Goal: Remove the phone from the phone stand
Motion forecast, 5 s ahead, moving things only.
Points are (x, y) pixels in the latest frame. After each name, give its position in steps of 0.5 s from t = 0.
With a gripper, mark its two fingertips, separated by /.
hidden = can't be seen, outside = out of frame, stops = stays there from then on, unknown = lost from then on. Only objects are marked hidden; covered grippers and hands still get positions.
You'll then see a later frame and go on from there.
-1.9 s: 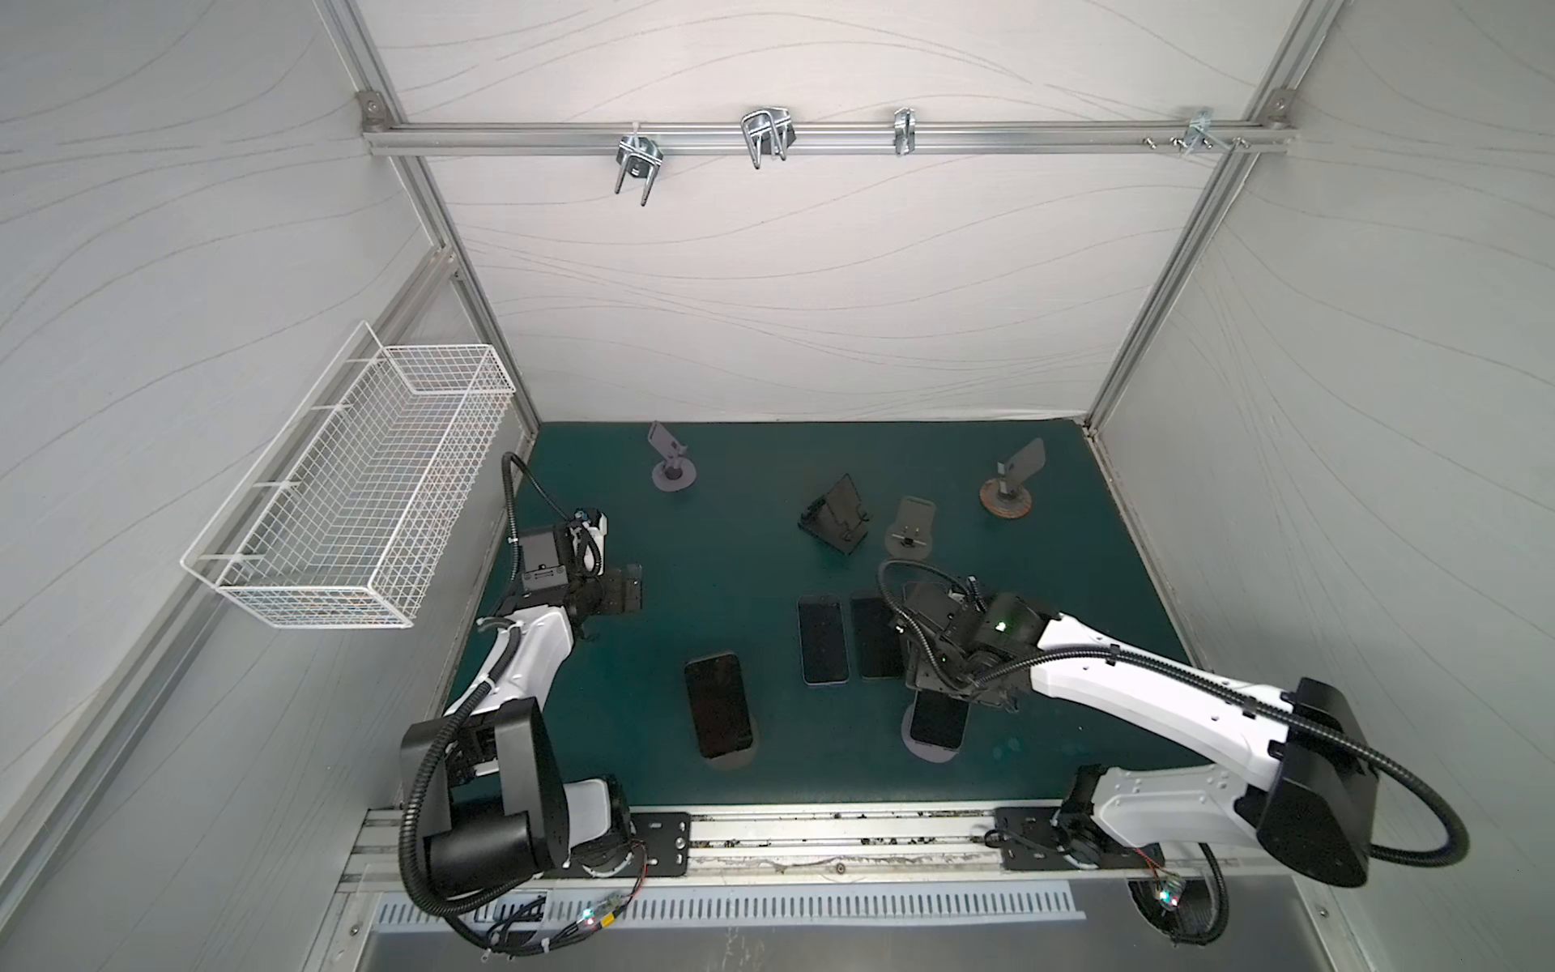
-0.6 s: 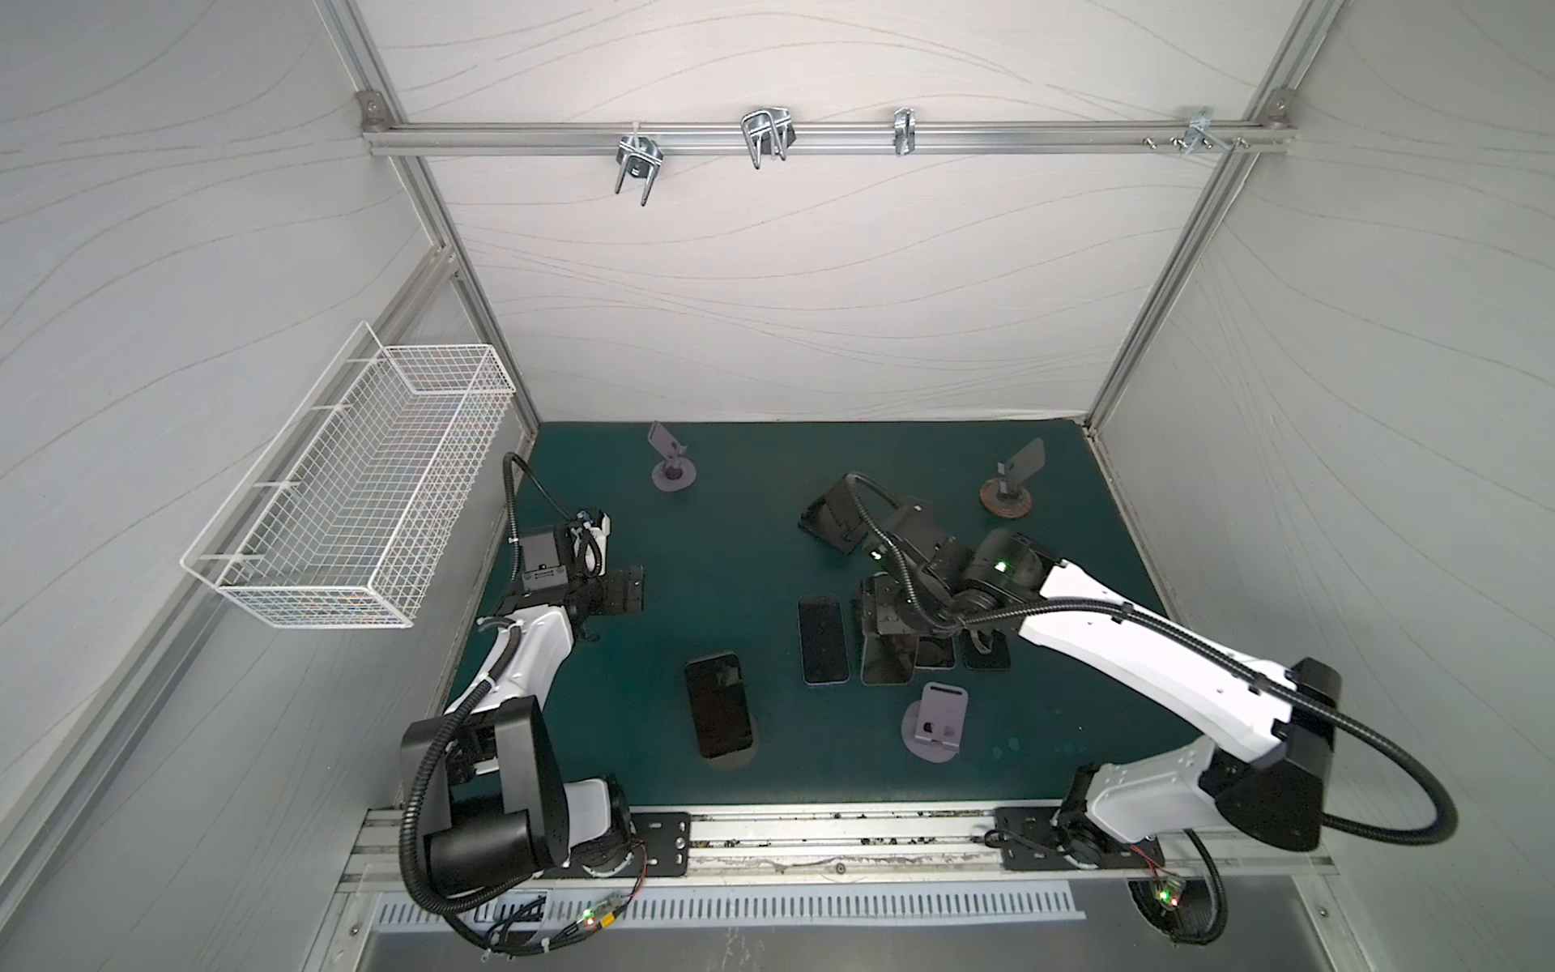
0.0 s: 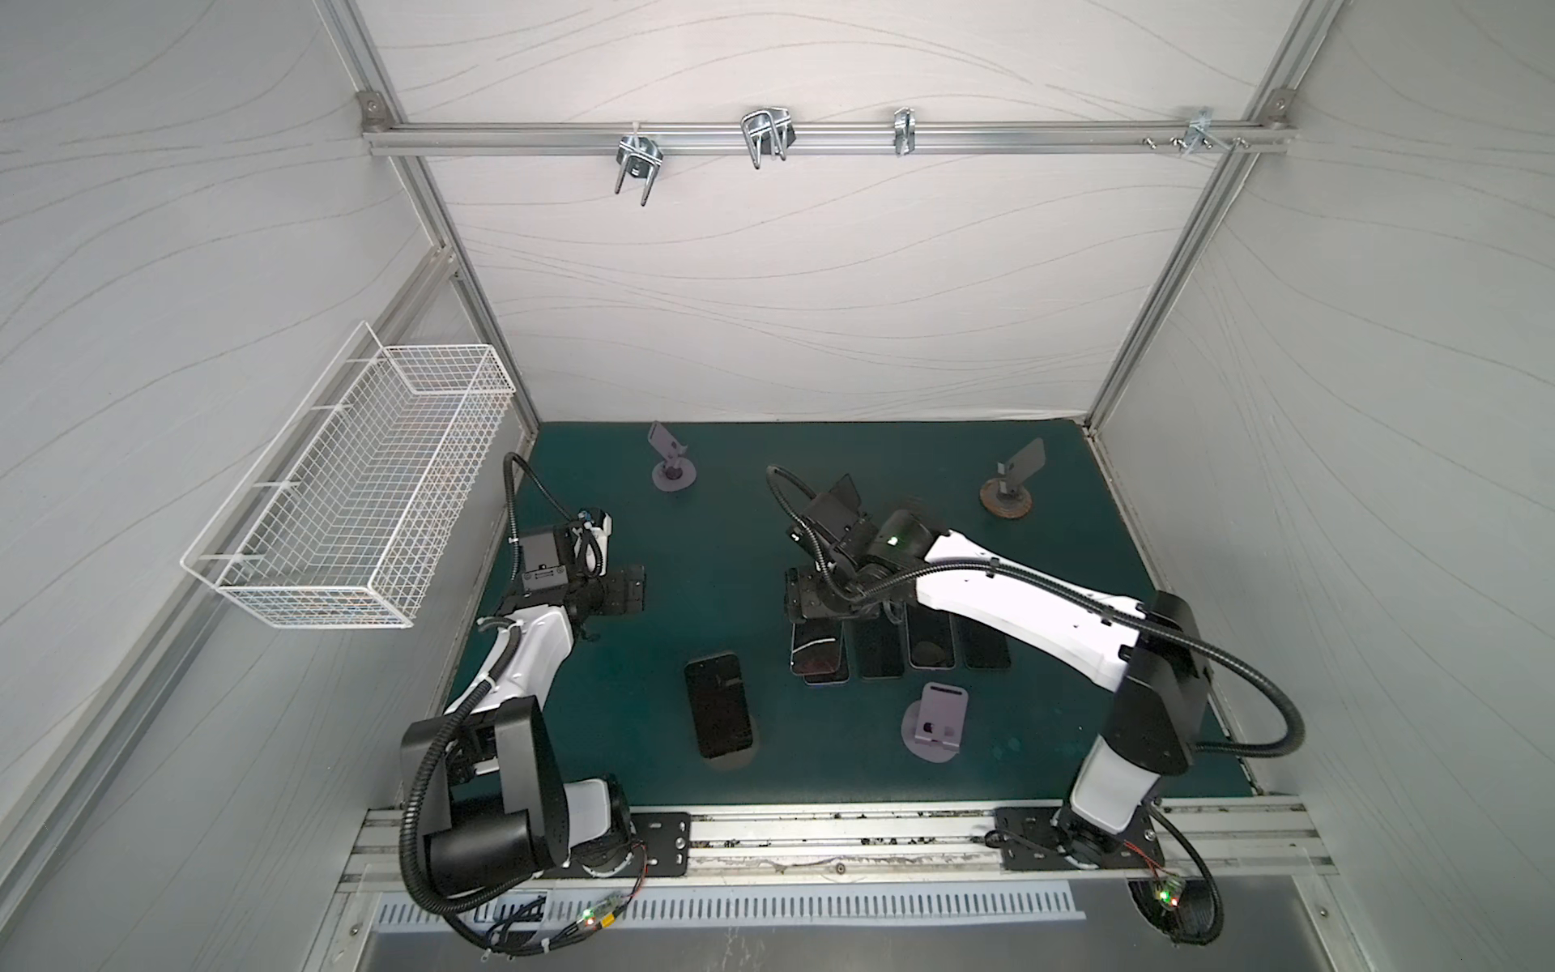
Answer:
black phone with silver edge: (816, 637) (788, 645) (775, 650) stops
right gripper: (790, 607)/(843, 610) (759, 618)/(815, 618) (747, 627)/(801, 625) (744, 635)/(799, 633) (742, 637)/(801, 634) (741, 630)/(802, 628) (741, 616)/(802, 616) (777, 594)/(826, 604) (816, 578)/(851, 599) (792, 594)/(822, 623) (741, 623)/(764, 657)

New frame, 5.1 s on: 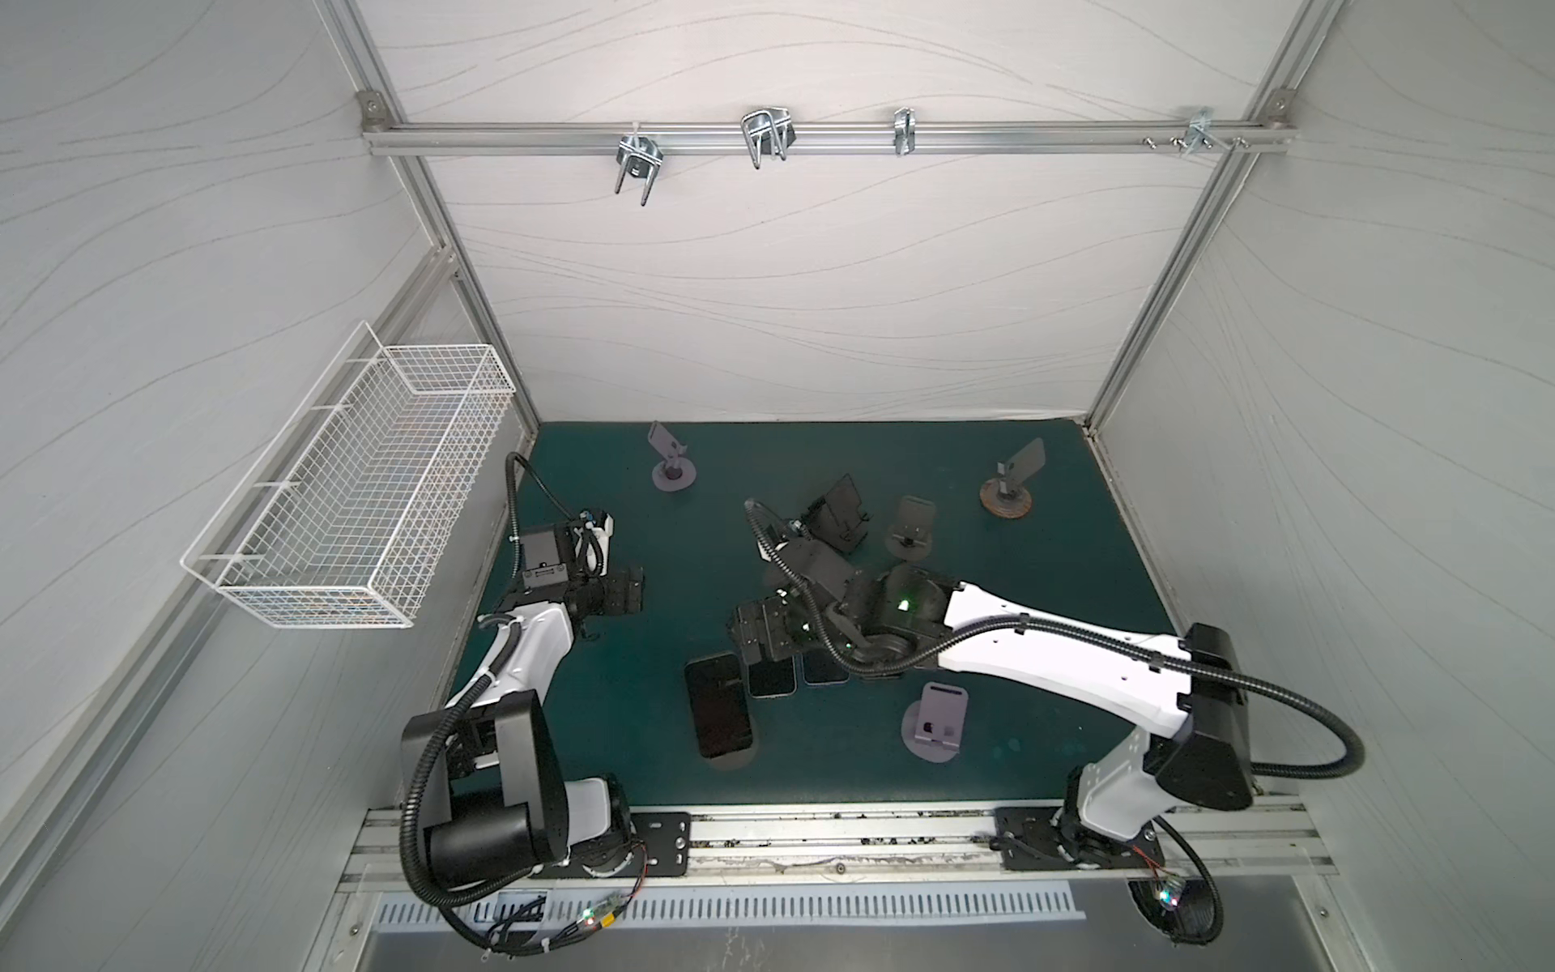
black phone: (719, 705) (719, 705) (719, 705) (719, 705) (719, 705) hidden hidden hidden (894, 556) (955, 536) (972, 522)
right gripper: (734, 627)/(756, 661) (699, 665)/(738, 690) (680, 691)/(737, 703) (684, 701)/(745, 698) (689, 704)/(746, 697) (688, 696)/(744, 690) (684, 668)/(739, 670) (744, 593)/(795, 606) (859, 541)/(912, 550) (933, 517)/(982, 522) (950, 498)/(998, 503)

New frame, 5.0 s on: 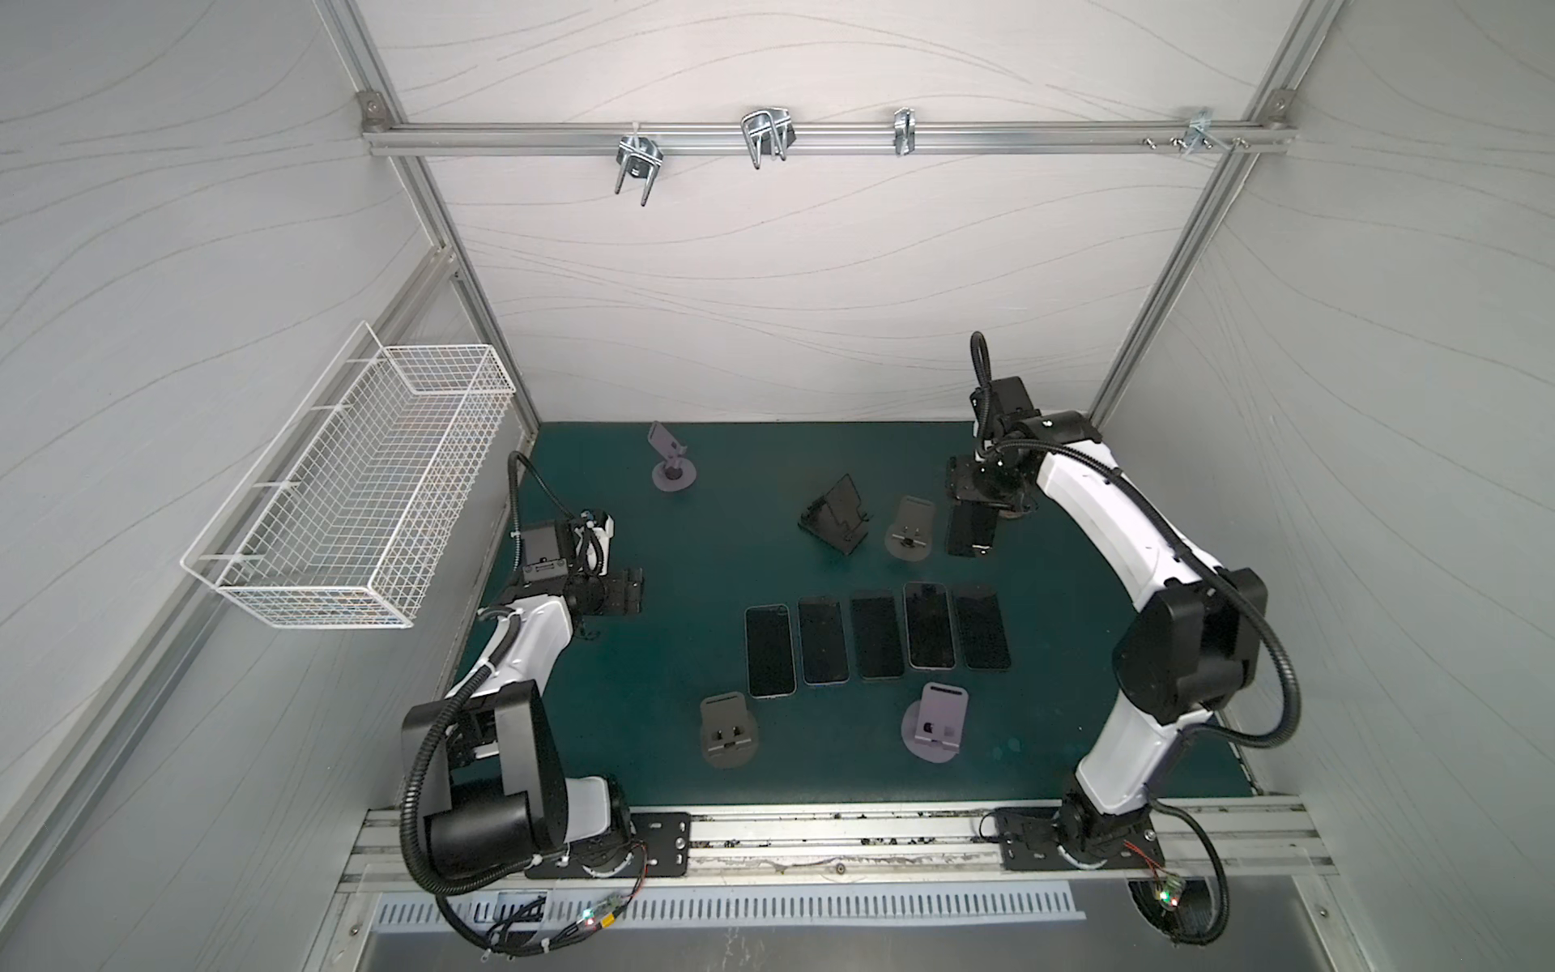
right gripper: (950, 498)/(999, 503) (948, 498)/(995, 501) (946, 509)/(994, 512) (946, 523)/(994, 524) (948, 528)/(994, 528) (945, 526)/(995, 526) (943, 521)/(996, 521) (946, 503)/(993, 505) (980, 475)/(1007, 497) (1005, 520)/(1011, 555) (1007, 574)/(1007, 610)

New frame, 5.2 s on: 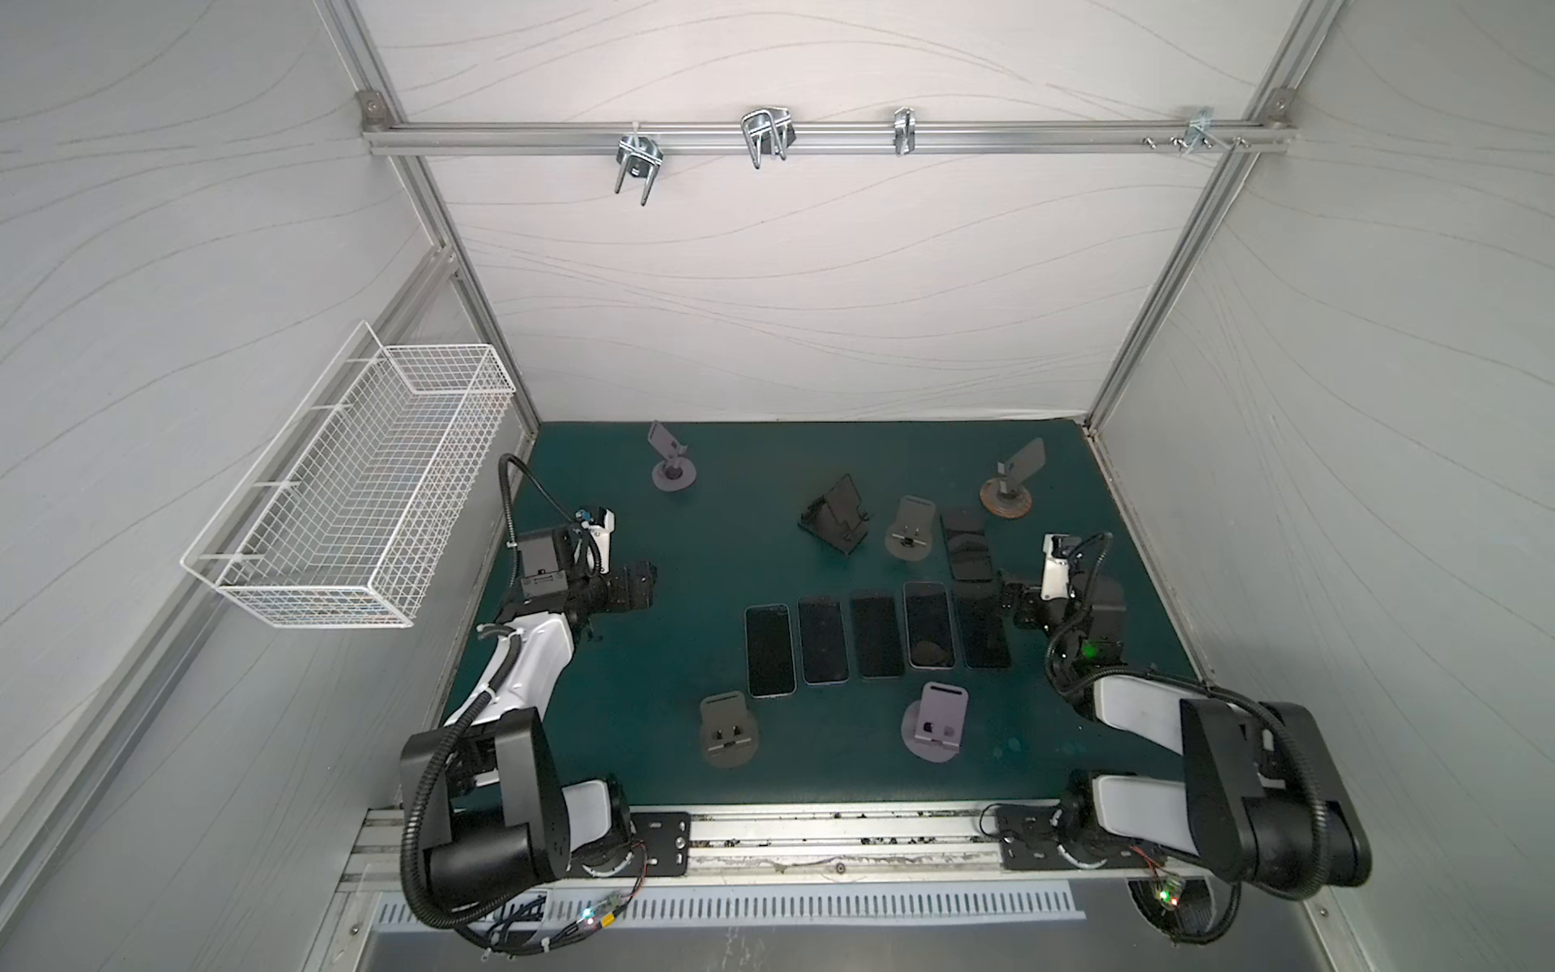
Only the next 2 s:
left gripper: (654, 569)/(651, 605) (674, 577)/(675, 610) (680, 566)/(682, 598) stops
right gripper: (1006, 586)/(1008, 622) (988, 568)/(989, 603) stops

